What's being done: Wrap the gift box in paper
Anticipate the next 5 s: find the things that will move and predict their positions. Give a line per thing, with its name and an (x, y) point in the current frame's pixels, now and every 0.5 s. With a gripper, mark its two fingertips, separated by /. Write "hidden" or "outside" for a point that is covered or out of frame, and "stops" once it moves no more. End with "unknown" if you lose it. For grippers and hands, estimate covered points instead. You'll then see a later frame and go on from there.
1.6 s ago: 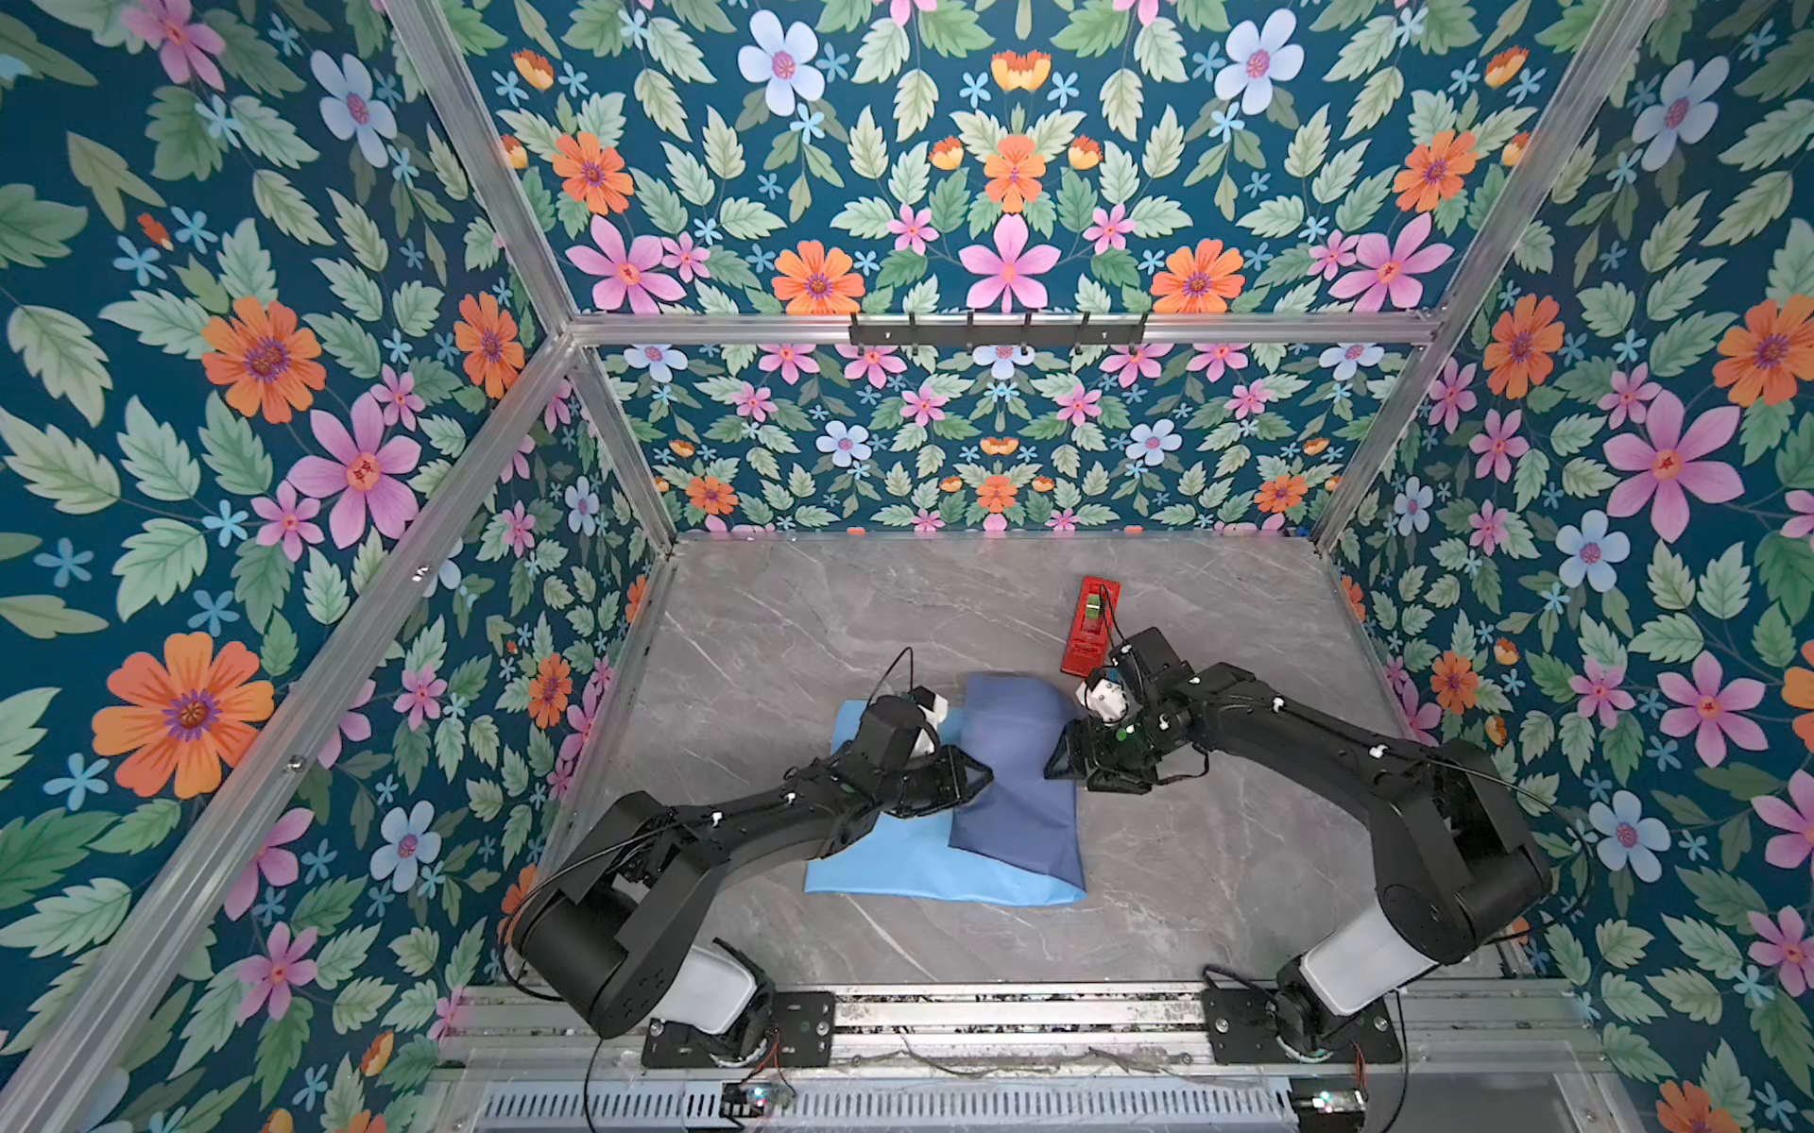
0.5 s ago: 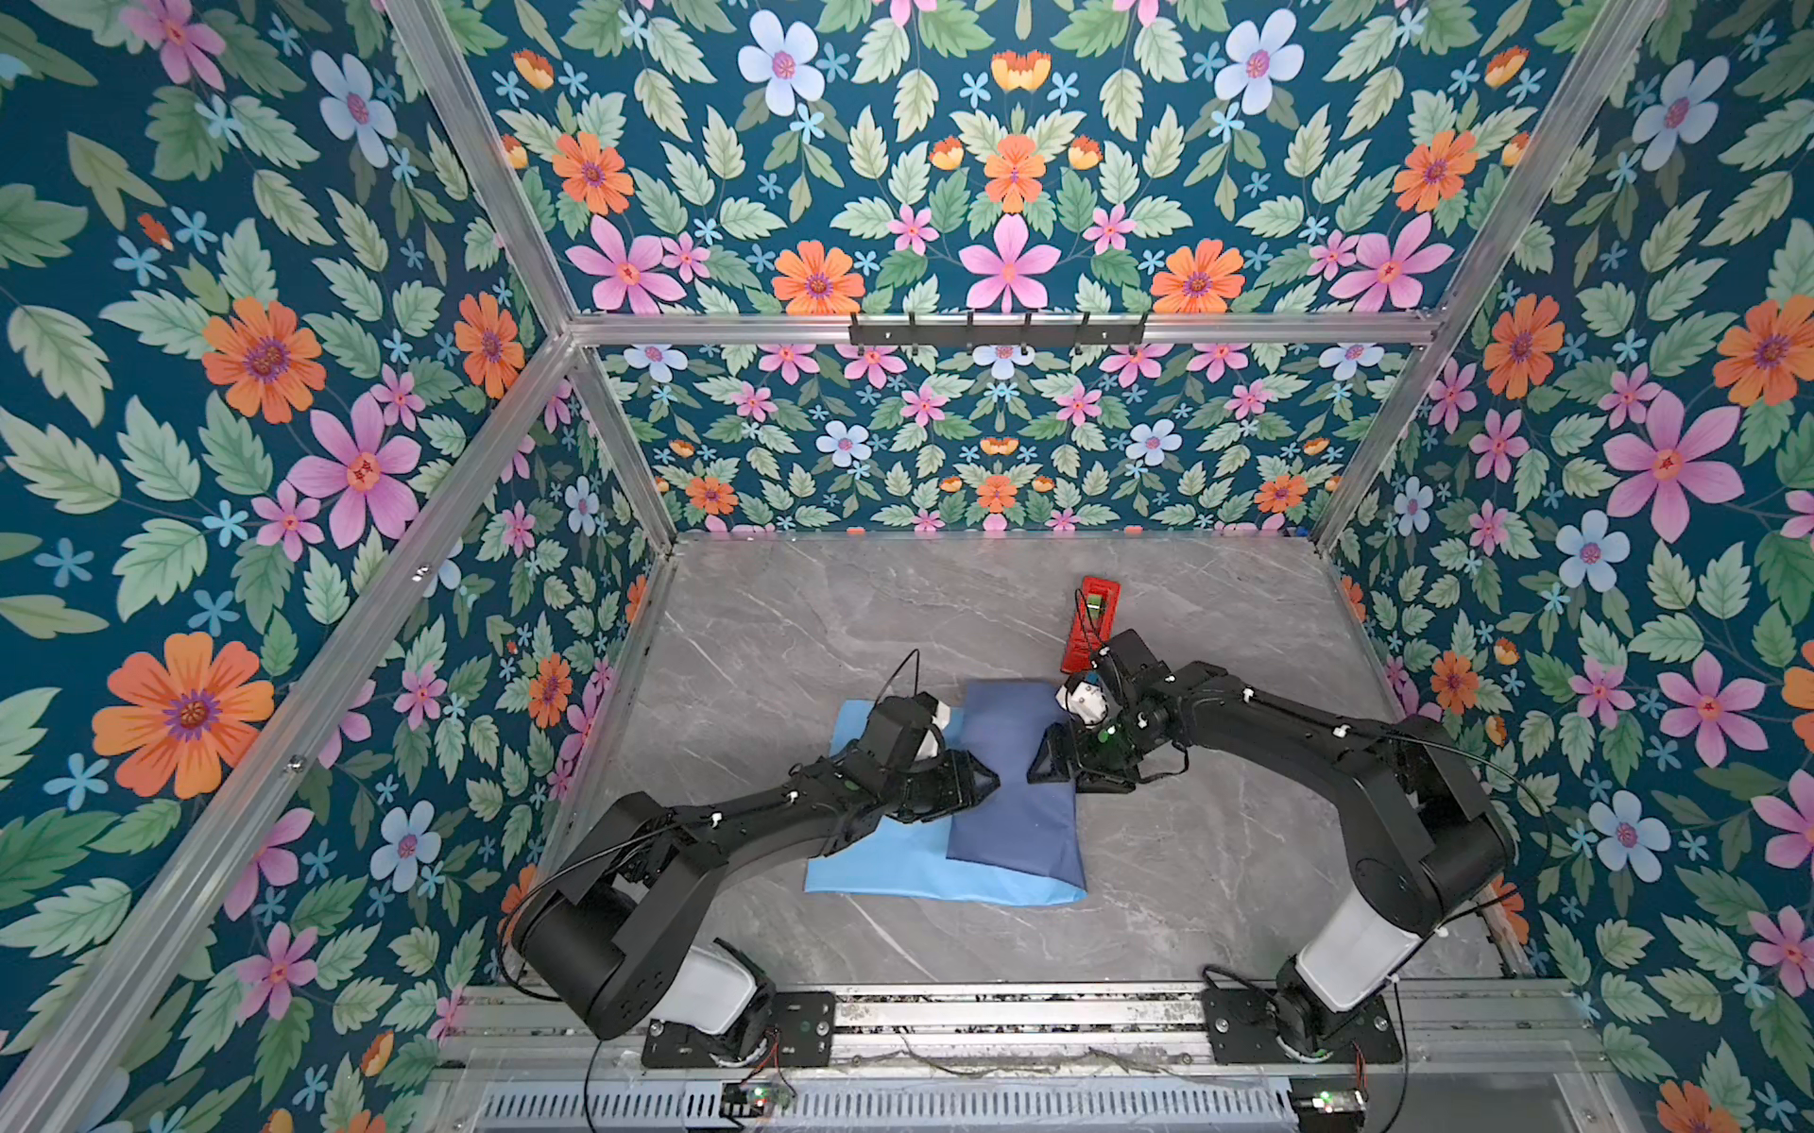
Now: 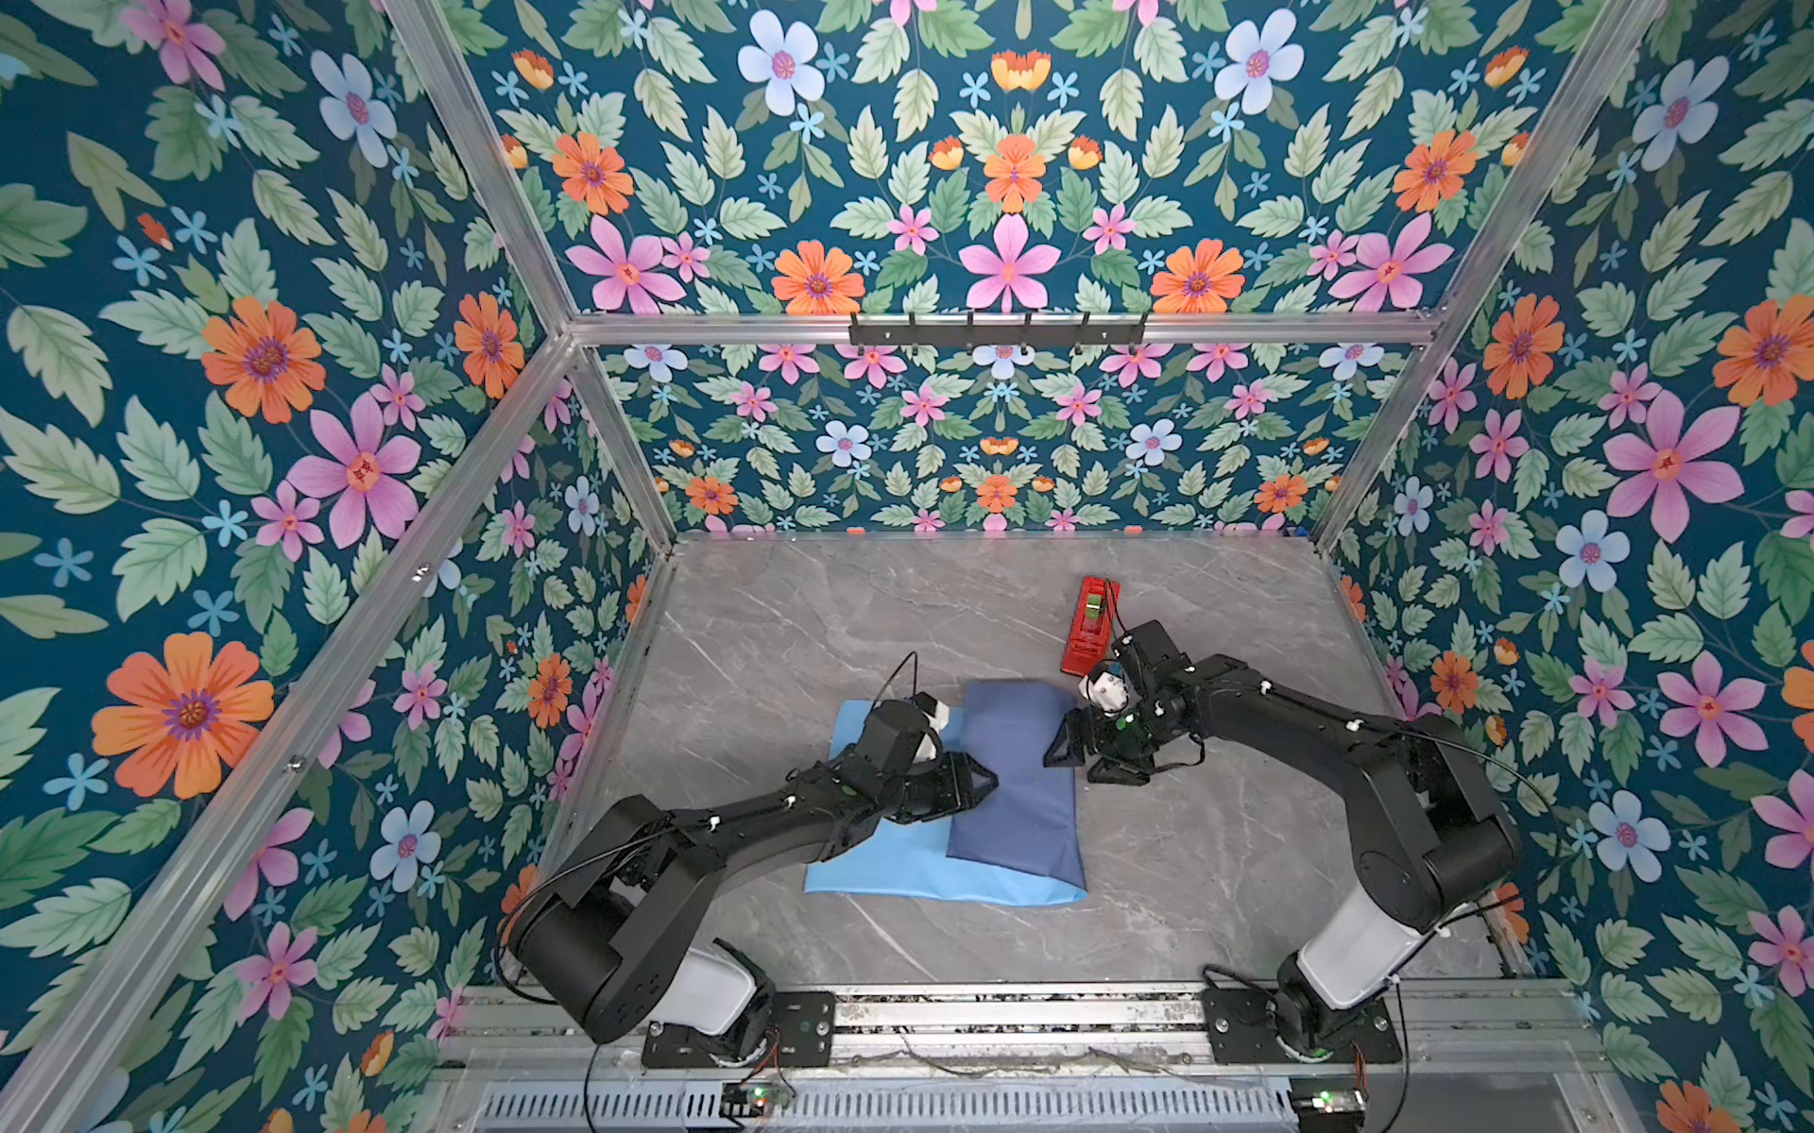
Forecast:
robot's left gripper: (967, 792)/(993, 785) (954, 793)/(992, 781) (924, 776)/(956, 763) (947, 856)/(972, 850) (941, 868)/(964, 864) (867, 793)/(916, 780) (802, 859)/(855, 821) (831, 858)/(882, 828) (841, 802)/(889, 784) (846, 781)/(875, 762) (859, 752)/(864, 749)

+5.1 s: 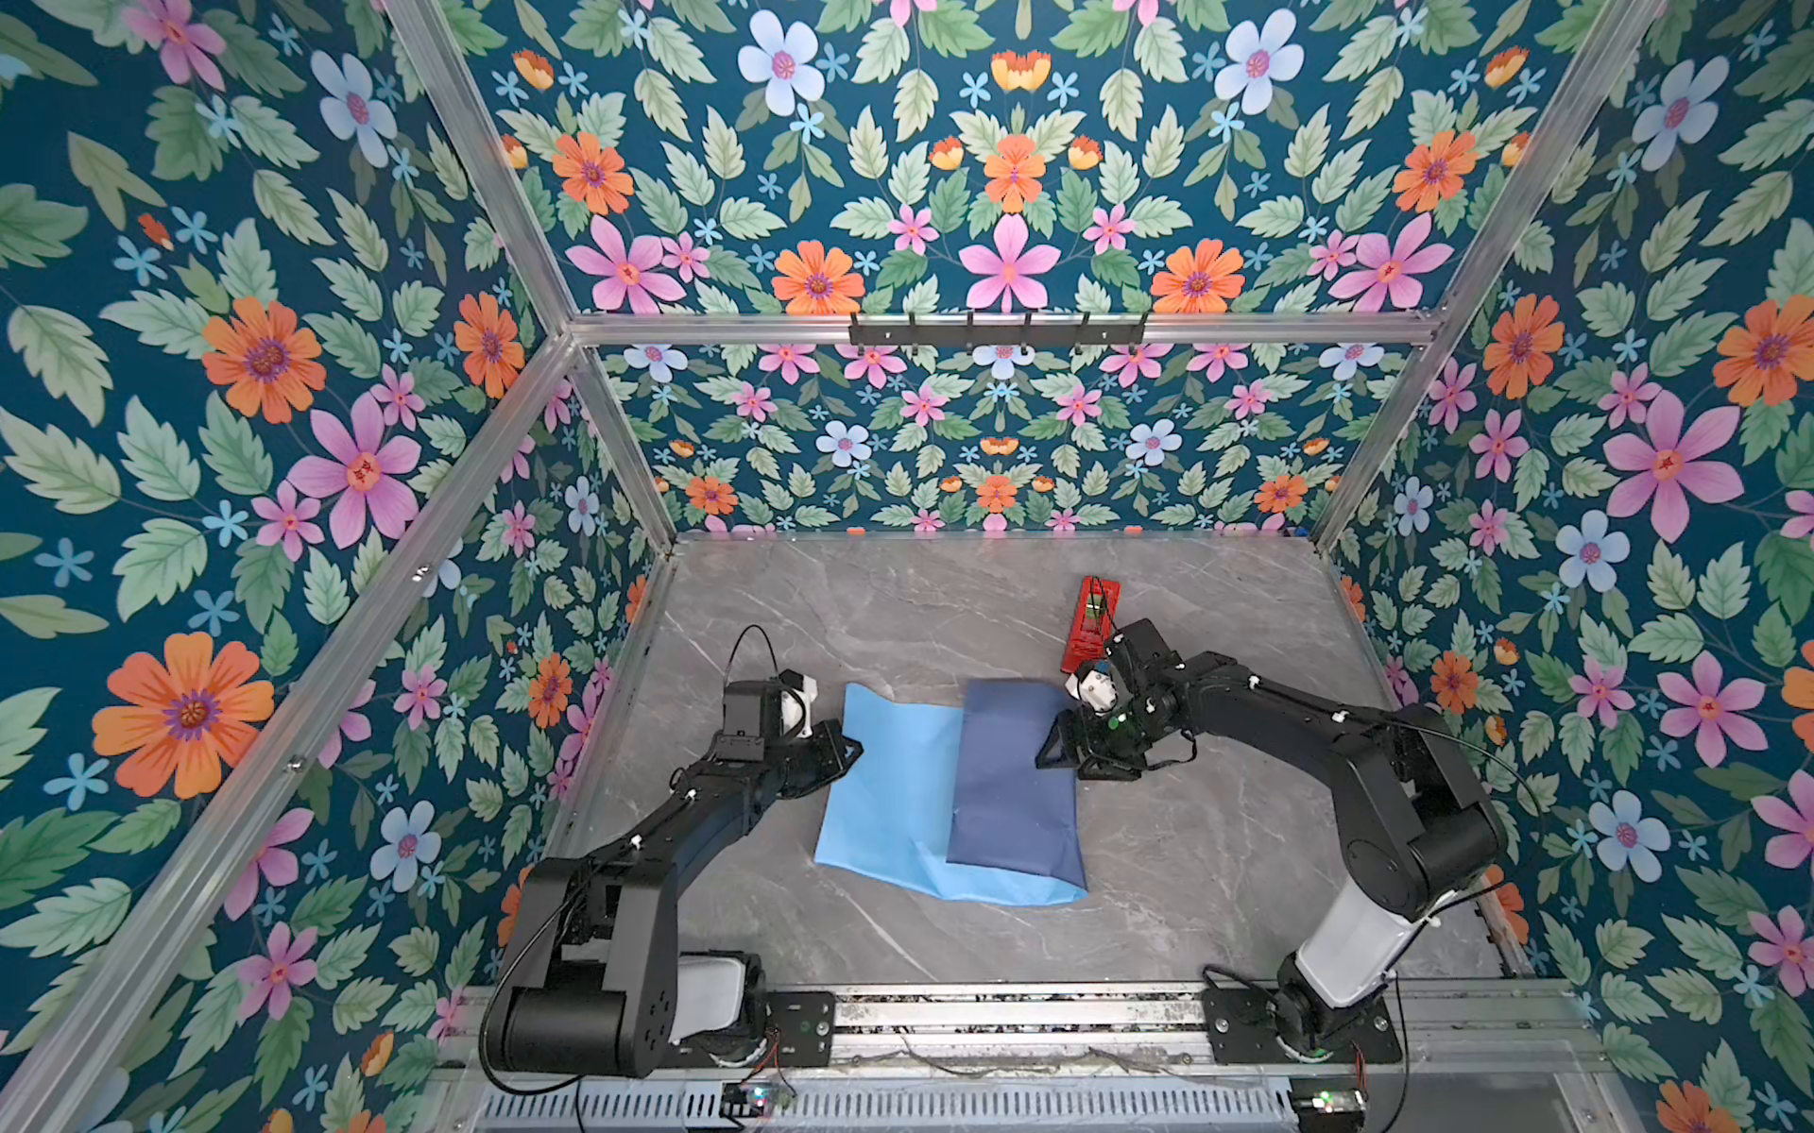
blue wrapping paper: (958, 790) (970, 790) (999, 790) (1006, 792) (1009, 793) stops
robot's left gripper: (861, 748)/(862, 747) (879, 737)/(880, 736) (946, 722)/(947, 722) (993, 746)/(994, 747) (1006, 764)/(1007, 765) (1006, 764)/(1007, 765) (1023, 760)/(1024, 761) (1034, 764)/(1034, 765) (1032, 764)/(1033, 764) (1035, 760)/(1035, 760) (1047, 759)/(1047, 759)

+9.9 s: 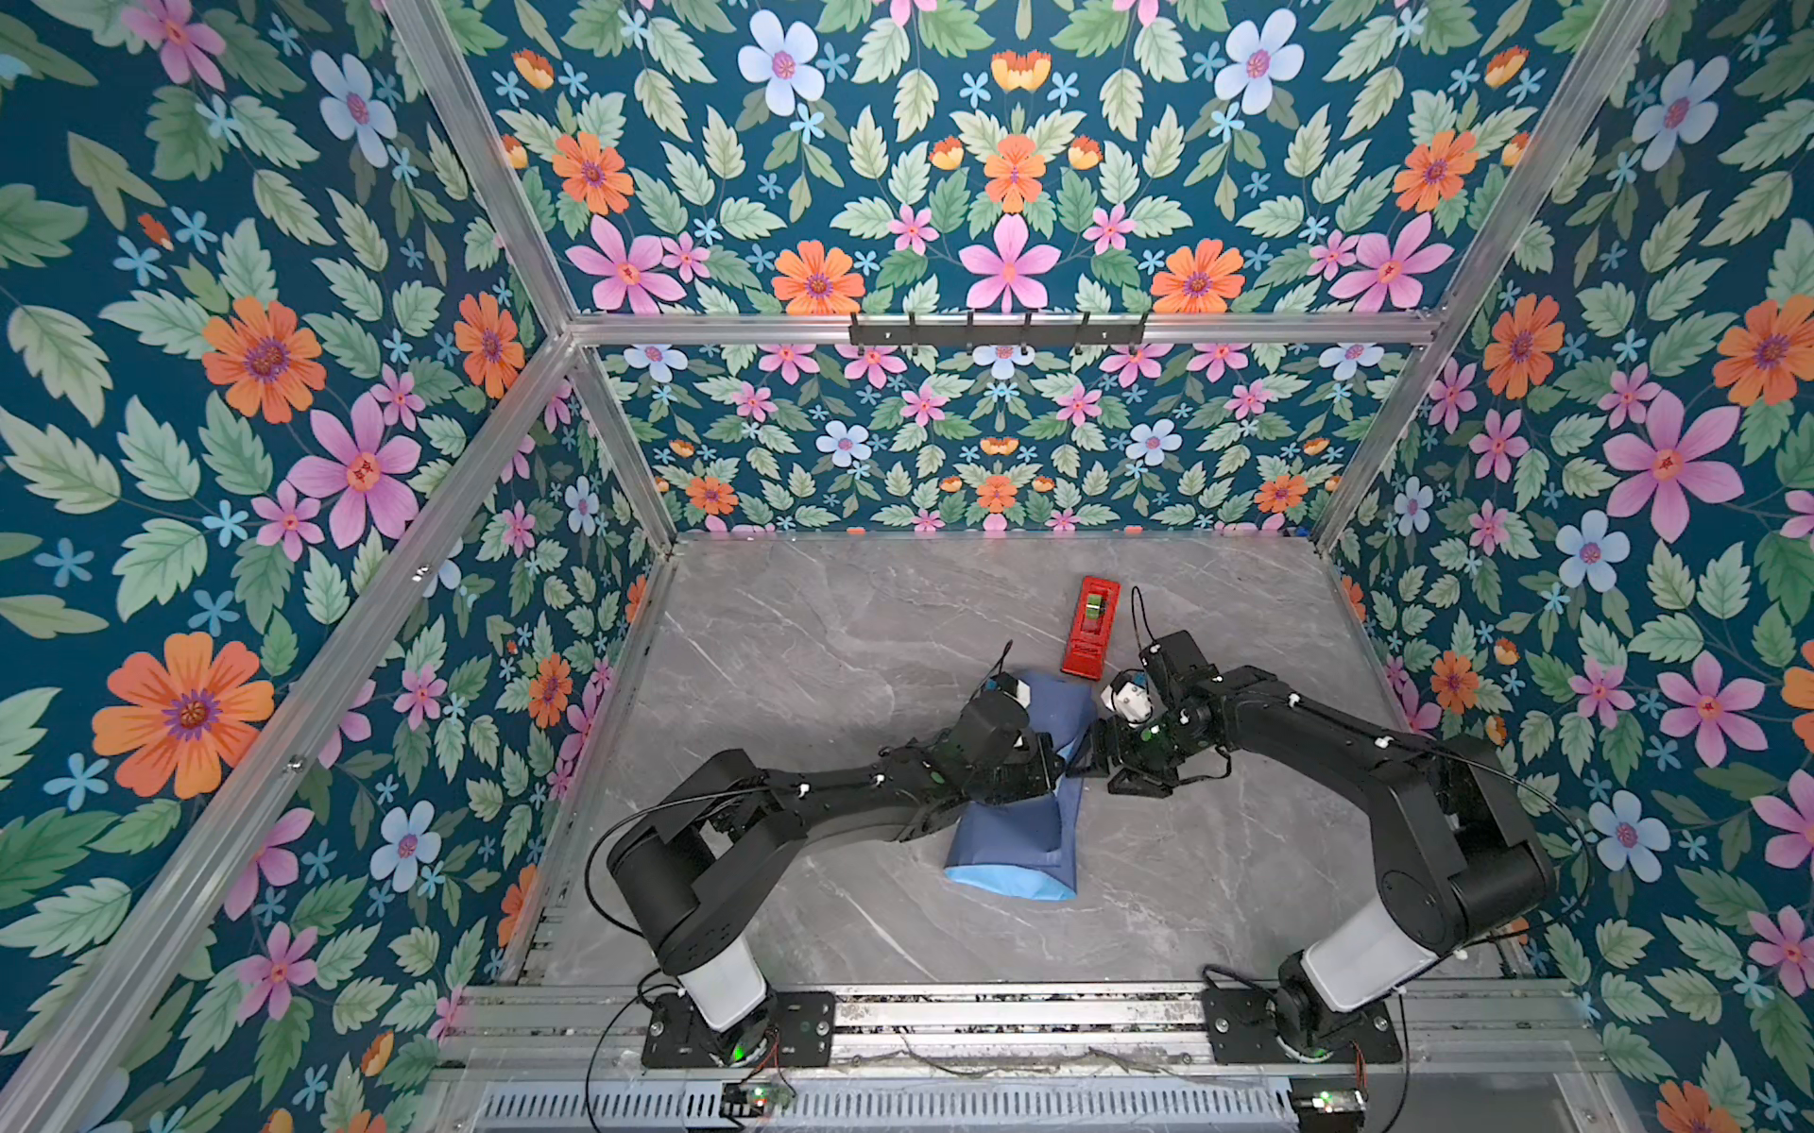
robot's left gripper: (1067, 768)/(1068, 768) (1068, 775)/(1069, 775) (1068, 776)/(1069, 776) (1071, 779)/(1072, 778) (1072, 774)/(1081, 772) (1046, 765)/(1077, 761) (962, 768)/(1016, 771) stops
robot's right gripper: (1068, 773)/(1107, 789) (1072, 757)/(1114, 772) (1069, 732)/(1112, 748) (1059, 737)/(1101, 754) (1060, 743)/(1100, 756) (1060, 743)/(1099, 757) (1060, 742)/(1099, 756) (1066, 739)/(1109, 753) (1060, 785)/(1109, 801) stops

